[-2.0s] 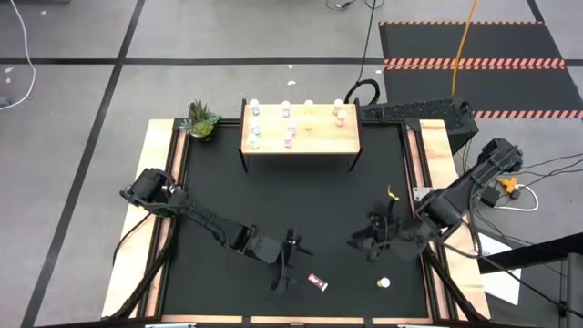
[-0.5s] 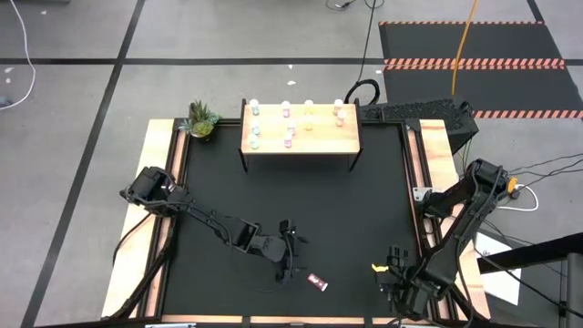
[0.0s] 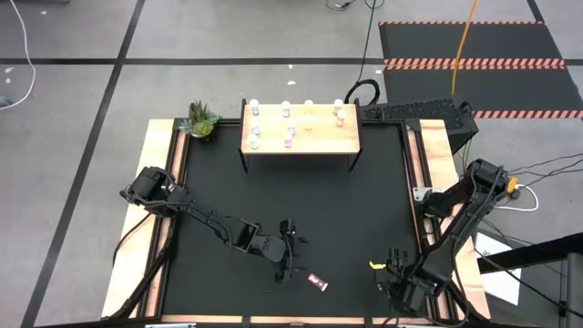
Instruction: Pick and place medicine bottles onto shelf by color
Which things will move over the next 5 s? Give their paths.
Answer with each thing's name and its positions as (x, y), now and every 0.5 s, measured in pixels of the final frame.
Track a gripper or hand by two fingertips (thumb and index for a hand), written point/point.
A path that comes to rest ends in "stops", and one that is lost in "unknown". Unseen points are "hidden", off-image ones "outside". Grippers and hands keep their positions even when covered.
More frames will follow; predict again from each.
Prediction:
left gripper: (310, 242)/(307, 270) (309, 242)/(307, 270) (301, 233)/(300, 260) (282, 198)/(288, 225) (275, 183)/(285, 207) (271, 180)/(283, 203) (271, 180)/(281, 203) (270, 180)/(281, 203) (270, 181)/(281, 203) (272, 188)/(282, 212) (285, 213)/(288, 239)
right gripper: (379, 287)/(382, 275) (378, 285)/(381, 276) (358, 263)/(361, 254) (322, 189)/(324, 180) (307, 135)/(310, 127) (304, 136)/(310, 130) (303, 136)/(310, 130) (304, 137)/(310, 131) (307, 140)/(311, 129) (319, 147)/(320, 130) (335, 176)/(337, 159)
passerby's hand: outside outside outside outside outside (112, 3)/(111, 11) (212, 1)/(208, 6) (266, 4)/(261, 11) (257, 11)/(251, 22) (134, 8)/(129, 15) (98, 2)/(93, 7)

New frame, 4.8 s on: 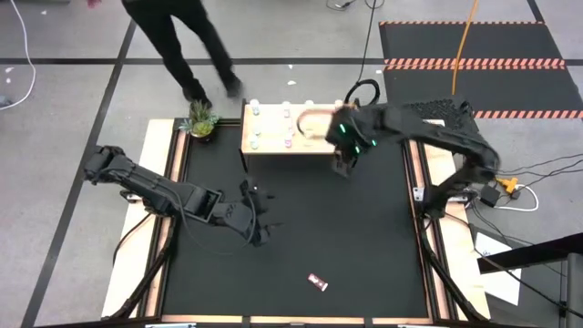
red medicine bottle with white cap: (317, 282) (317, 282) (317, 282) (318, 282) (322, 282) (334, 269) (354, 226) (353, 186) (352, 184) stops
left gripper: (275, 197)/(283, 224) (301, 237)/(295, 261) (321, 270)/(306, 290) (318, 275)/(308, 288) (319, 277)/(314, 284) (331, 265)/(328, 273) (348, 222)/(347, 232) (348, 184)/(348, 196) (347, 182)/(347, 194) stops
right gripper: (332, 153)/(333, 135) (340, 210)/(343, 194) (347, 257)/(352, 243) (351, 263)/(357, 249) (350, 262)/(355, 248) (350, 253)/(353, 239) (366, 224)/(367, 206) (369, 200)/(373, 176) (352, 195)/(355, 173) (349, 190)/(354, 175) (349, 187)/(353, 175)

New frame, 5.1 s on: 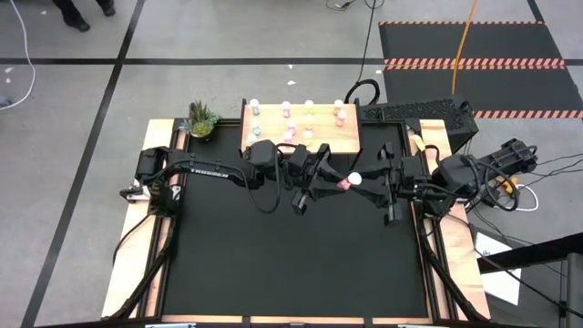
red medicine bottle with white cap: (350, 180) (349, 181) (347, 169) (347, 151) (347, 140) (342, 149) (336, 159) (336, 152) (342, 136) (345, 130) (344, 132)
left gripper: (346, 179)/(345, 191) (346, 179)/(345, 192) (348, 167)/(351, 186) (334, 150)/(333, 167) (310, 127)/(309, 133) (298, 123)/(300, 134) (286, 118)/(291, 135) (270, 84)/(279, 103) (260, 74)/(267, 93) (256, 74)/(262, 94) (256, 74)/(261, 93)
right gripper: (349, 187)/(353, 175) (348, 186)/(352, 175) (343, 174)/(347, 164) (342, 154)/(346, 144) (341, 143)/(345, 133) (337, 153)/(343, 143) (333, 163)/(341, 154) (330, 151)/(340, 146) (336, 133)/(347, 131) (339, 126)/(350, 126) (338, 128)/(349, 127)

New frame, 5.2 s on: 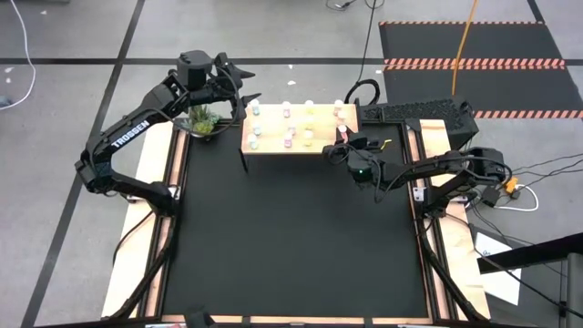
left gripper: (256, 74)/(261, 93) (256, 74)/(261, 93) (256, 74)/(261, 93) (256, 73)/(261, 92) (256, 72)/(262, 91) (249, 65)/(256, 82) (232, 105)/(231, 112) (216, 132)/(214, 136) (204, 150)/(202, 153) (204, 155)/(202, 158) (213, 154)/(211, 157)
right gripper: (337, 128)/(348, 128) (337, 129)/(347, 128) (336, 129)/(347, 128) (337, 128)/(349, 125) (340, 123)/(353, 121) (334, 123)/(340, 116) (362, 135)/(369, 130) (373, 154)/(379, 151) (374, 174)/(379, 172) (366, 192)/(375, 188) (372, 194)/(379, 192)

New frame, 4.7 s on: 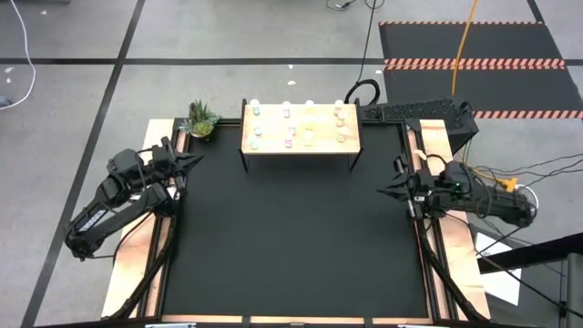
left gripper: (204, 155)/(202, 158) (219, 154)/(217, 157) (224, 165)/(222, 168) stops
right gripper: (376, 190)/(383, 188) (369, 196)/(376, 194) (373, 203)/(378, 200) (368, 196)/(372, 194) stops

